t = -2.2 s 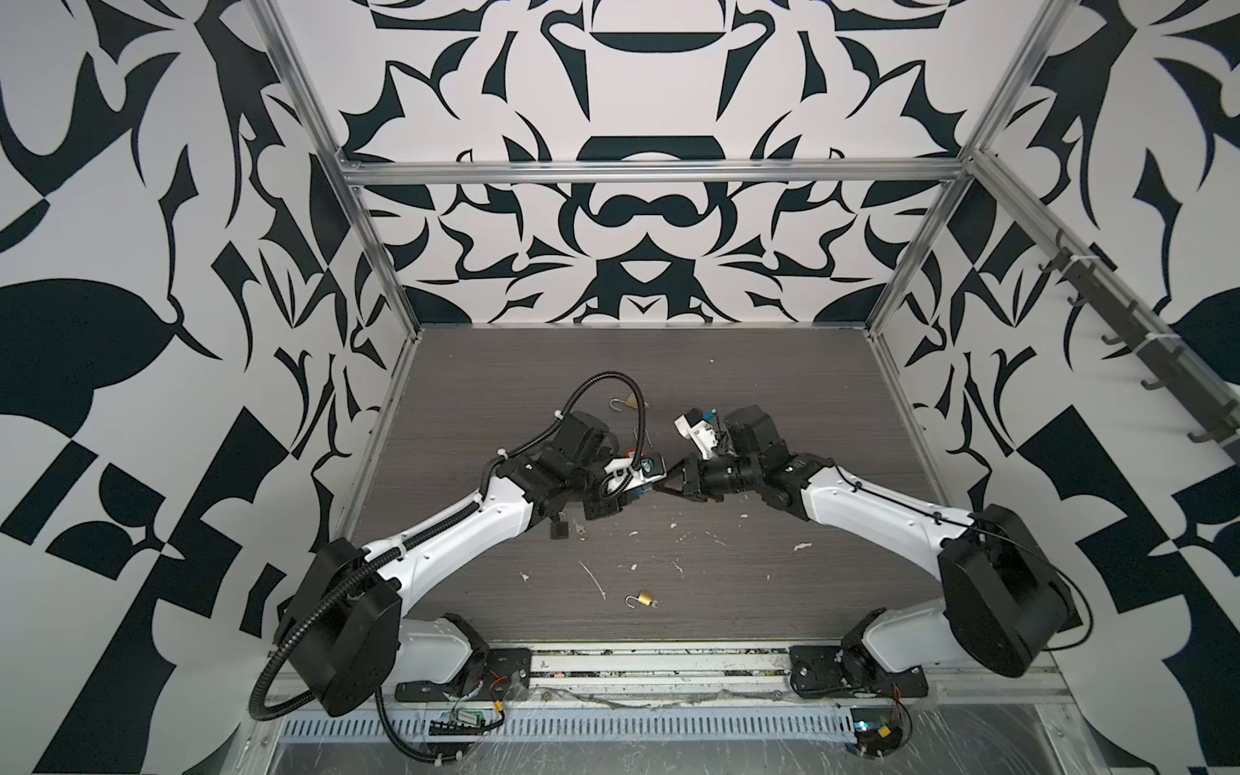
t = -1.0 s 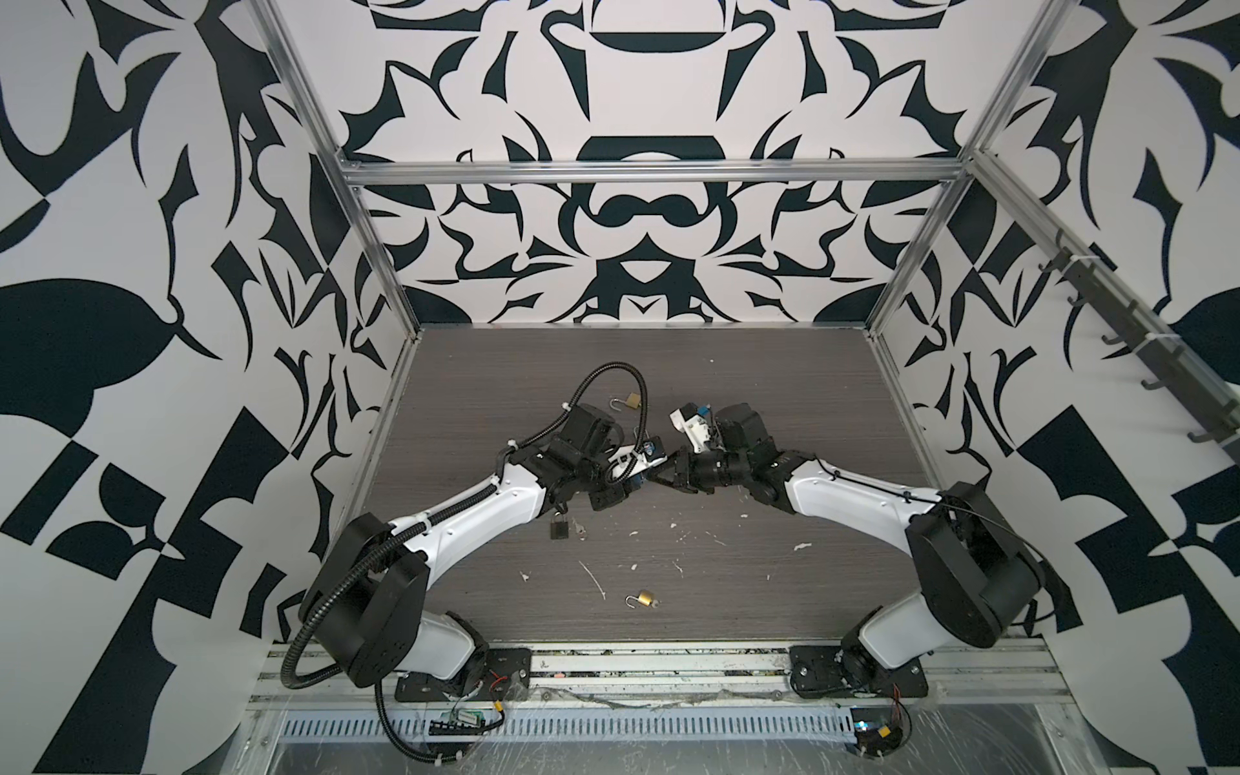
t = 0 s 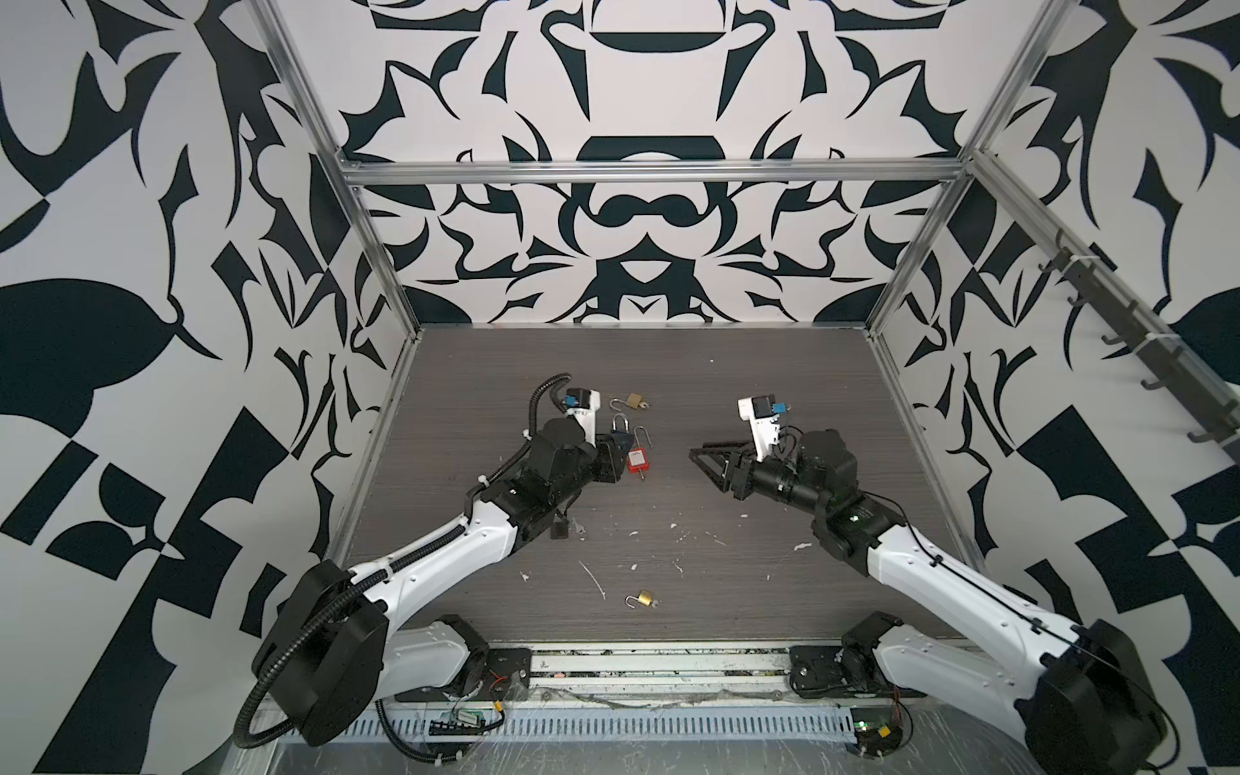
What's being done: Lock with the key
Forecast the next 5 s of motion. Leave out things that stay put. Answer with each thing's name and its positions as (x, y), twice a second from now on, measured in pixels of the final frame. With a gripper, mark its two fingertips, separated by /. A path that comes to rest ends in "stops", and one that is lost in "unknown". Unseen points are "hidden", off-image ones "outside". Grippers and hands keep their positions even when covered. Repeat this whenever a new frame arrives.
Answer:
blue padlock: (622, 434) (603, 452) (606, 447) (604, 446) (602, 446) (601, 446) (601, 446) (603, 446) (607, 441) (602, 428) (559, 410)
robot's left gripper: (613, 437)/(630, 437) (605, 459)/(609, 444) (609, 454)/(611, 438) (607, 453)/(609, 437) (605, 453)/(608, 437) (604, 452)/(607, 437) (604, 452)/(606, 437) (606, 455)/(608, 439) (600, 451)/(603, 436) (608, 434)/(615, 421) (548, 417)/(555, 402)
robot's right gripper: (690, 453)/(702, 447) (642, 464)/(651, 458) (619, 460)/(627, 456) (617, 460)/(619, 459) (613, 457)/(617, 455) (611, 456)/(618, 453) (611, 454)/(615, 453) (613, 452)/(613, 451) (613, 452)/(613, 451) (628, 443)/(629, 443) (620, 468)/(621, 468)

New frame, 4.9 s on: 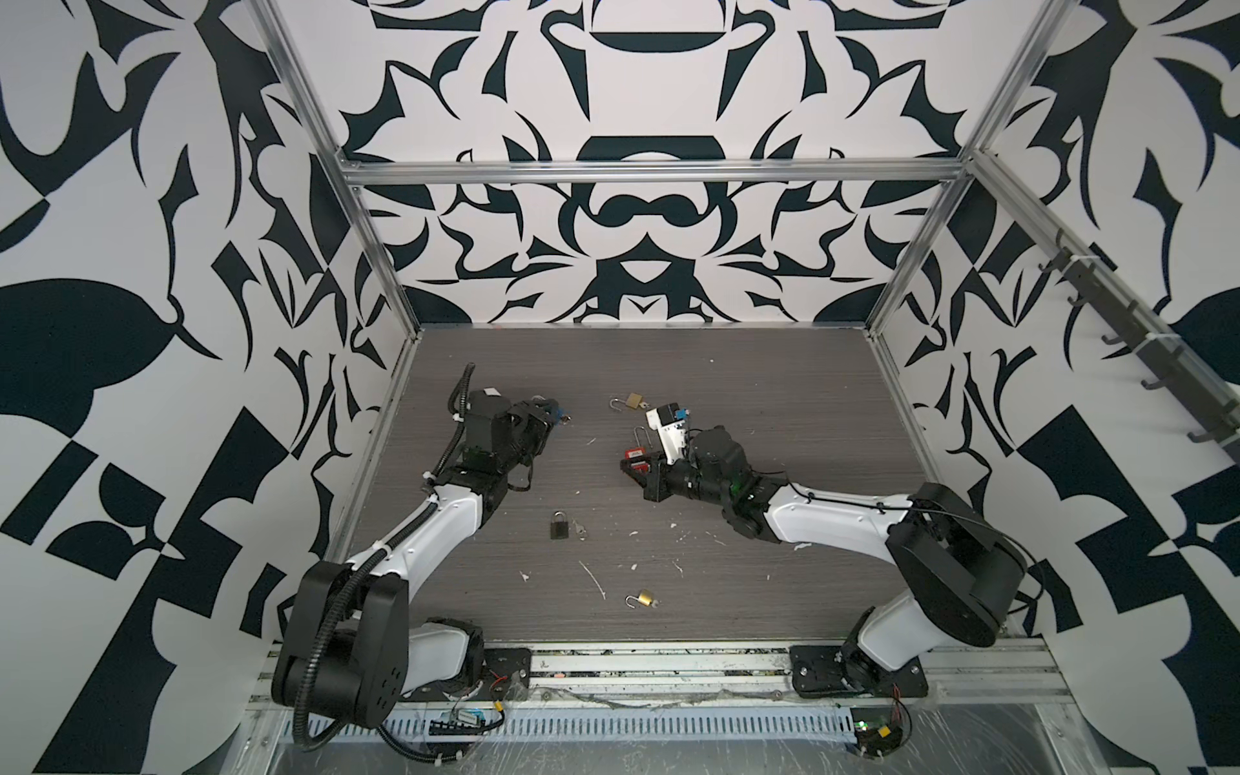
blue padlock: (554, 411) (578, 406) (596, 413) (602, 419) (604, 420) (604, 420) hidden hidden hidden hidden hidden
robot's left gripper: (551, 418)/(557, 404) (567, 411)/(577, 398) (590, 417)/(607, 412) (593, 423)/(611, 420) (599, 422)/(617, 420) (600, 422)/(617, 421) (598, 421)/(615, 419) (585, 359)/(603, 356) (606, 494)/(625, 496) (608, 530)/(626, 532) (613, 531)/(632, 533)
robot's right gripper: (621, 465)/(622, 465) (621, 466)/(628, 462) (618, 447)/(624, 444) (610, 445)/(617, 442) (610, 443)/(616, 441) (610, 444)/(610, 444) (609, 446)/(610, 446) (623, 494)/(624, 494) (653, 489)/(654, 489) (663, 507)/(663, 506) (662, 515)/(663, 514)

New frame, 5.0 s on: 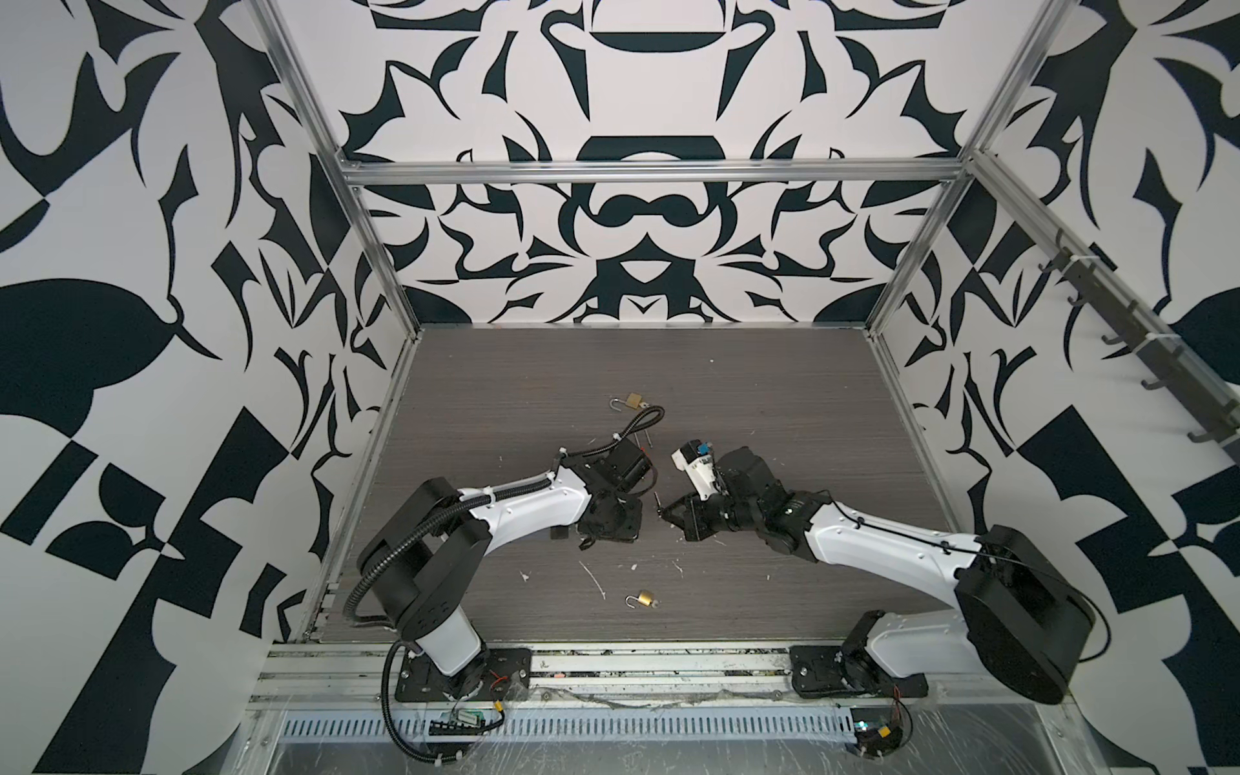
robot's left gripper: (613, 531)/(632, 533) (614, 532)/(634, 534) (608, 516)/(638, 520) (560, 435)/(608, 445) (563, 437)/(611, 450) (559, 438)/(611, 449) (565, 437)/(613, 430) (617, 456)/(655, 450) (619, 464)/(646, 459) stops
robot's right gripper: (662, 515)/(663, 514) (662, 517)/(663, 517) (662, 519)/(663, 519) (654, 532)/(655, 532) (645, 535)/(647, 535) (643, 529)/(656, 526) (687, 469)/(720, 460) (700, 488)/(732, 478) (697, 481)/(729, 470) stops

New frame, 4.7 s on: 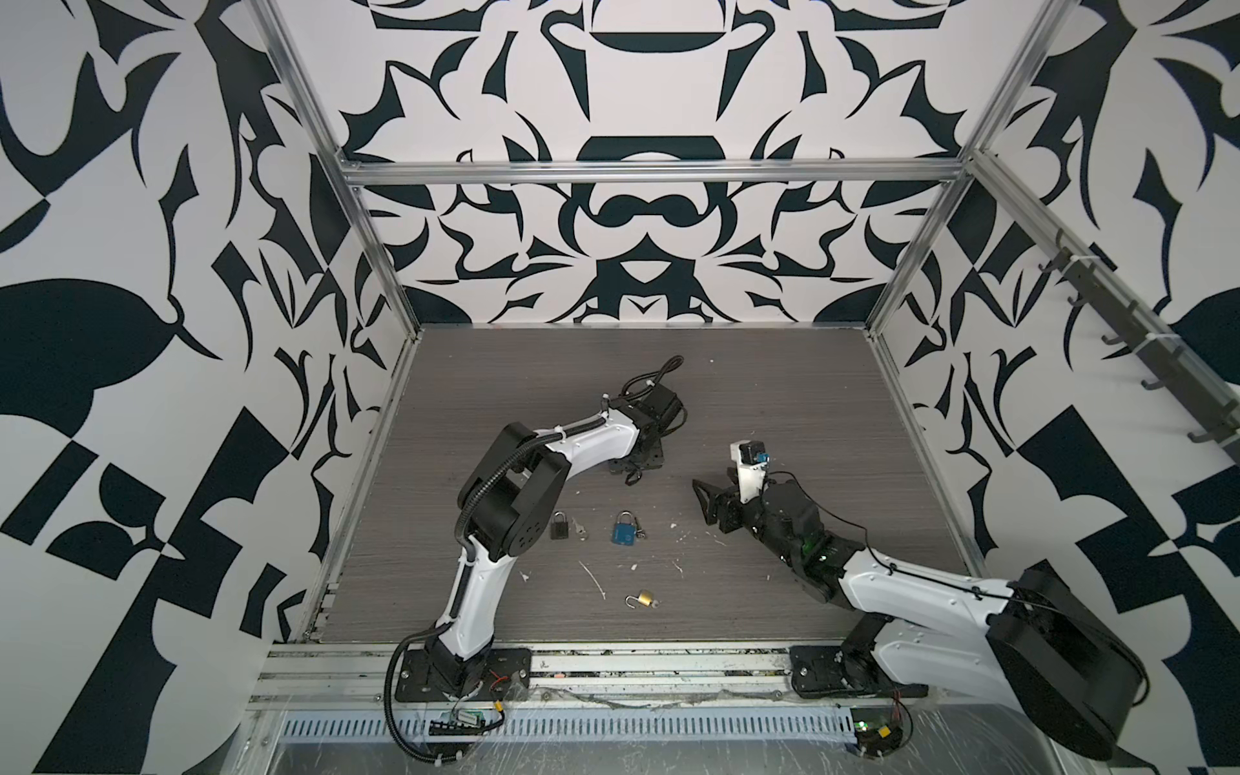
red padlock: hidden hidden (661, 455) (661, 464) (661, 473) (661, 477) (664, 477) (666, 469) (654, 429) (652, 411) (654, 412)
robot's left gripper: (621, 462)/(646, 458) (624, 460)/(642, 459) (636, 438)/(650, 451) (647, 455)/(652, 475) (652, 464)/(656, 485) (654, 467)/(657, 488) (658, 465)/(662, 486) (656, 464)/(662, 484) (642, 432)/(658, 444) (647, 423)/(663, 420) (649, 423)/(664, 419)
robot's right gripper: (694, 482)/(727, 472) (694, 462)/(728, 456) (706, 440)/(729, 450) (691, 466)/(703, 475) (684, 464)/(693, 472) (688, 468)/(689, 469) (683, 471)/(683, 471) (679, 466)/(682, 467) (691, 452)/(710, 449) (672, 451)/(688, 447) (652, 445)/(664, 444)

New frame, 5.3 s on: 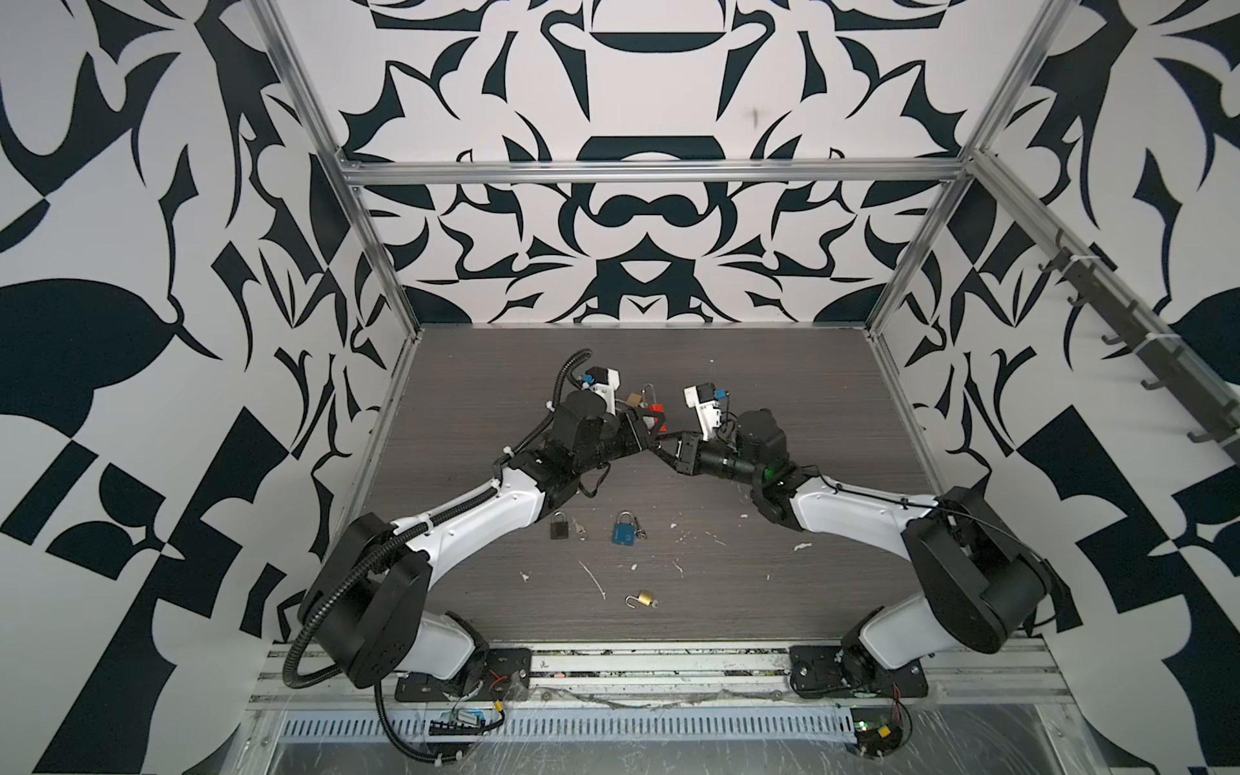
red padlock: (655, 413) (647, 414) (639, 418) hidden hidden hidden hidden (589, 482) stops
robot's left gripper: (649, 423)/(663, 418) (637, 421)/(654, 415) (623, 430)/(641, 421) (530, 390)/(544, 376) (542, 413)/(560, 403) (582, 464)/(600, 468) (580, 482)/(598, 489) (575, 478)/(601, 490) (556, 407)/(596, 420) (543, 406)/(592, 422) (543, 403)/(593, 419)
robot's right gripper: (646, 441)/(649, 441) (642, 440)/(643, 440) (636, 447)/(637, 447) (647, 506)/(648, 506) (649, 501)/(650, 501) (650, 494)/(651, 494) (650, 496)/(651, 495) (649, 500)/(650, 499) (637, 493)/(638, 493) (622, 492)/(623, 492) (613, 493)/(614, 493)

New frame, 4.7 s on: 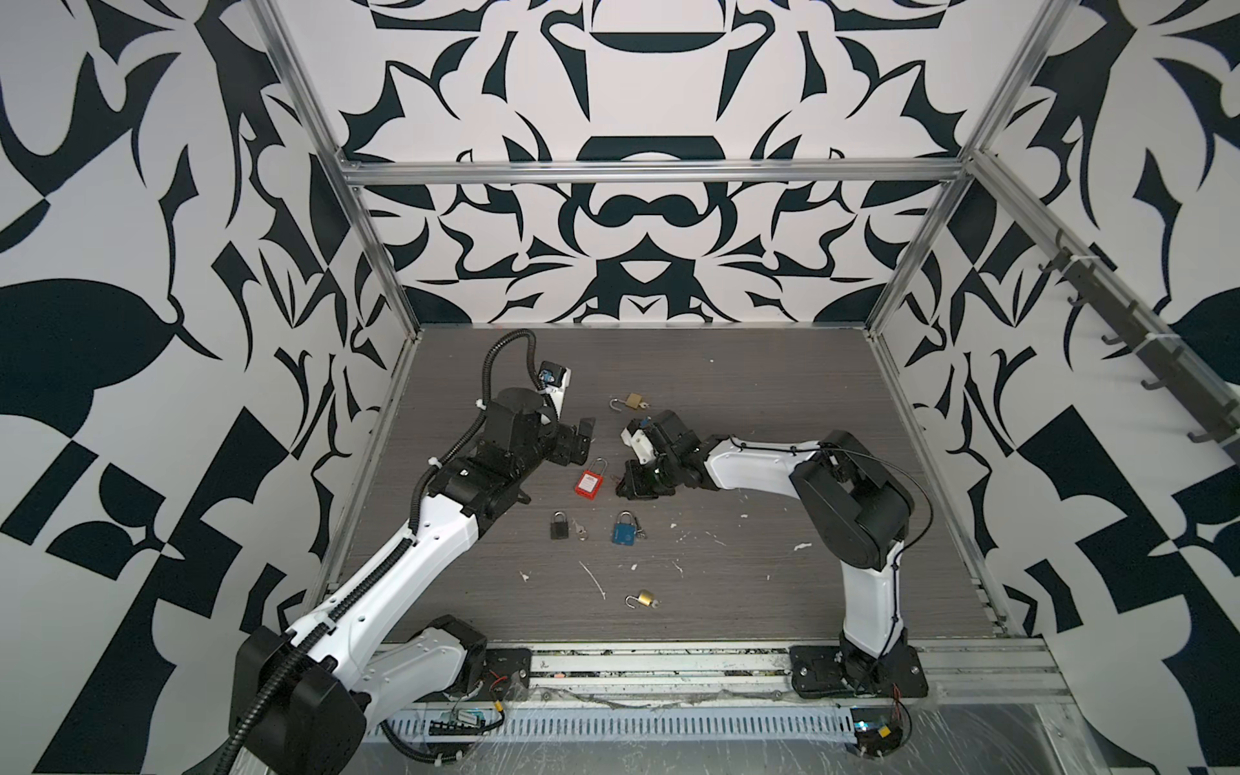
robot's left gripper: (543, 404)/(592, 420) (543, 403)/(593, 419) (542, 403)/(593, 419) (537, 401)/(589, 417) (523, 405)/(577, 414) (524, 486)/(572, 472) (510, 516)/(558, 492) (512, 517)/(560, 492) (516, 500)/(565, 480) (544, 440)/(594, 435) (549, 428)/(598, 430)
robot's right gripper: (617, 492)/(618, 492) (611, 493)/(612, 493) (603, 491)/(611, 491) (597, 489)/(615, 488) (618, 464)/(641, 456) (645, 574)/(660, 550) (646, 612)/(657, 583) (646, 596)/(650, 585) (661, 549)/(668, 541) (690, 498)/(699, 497) (675, 490)/(685, 489)

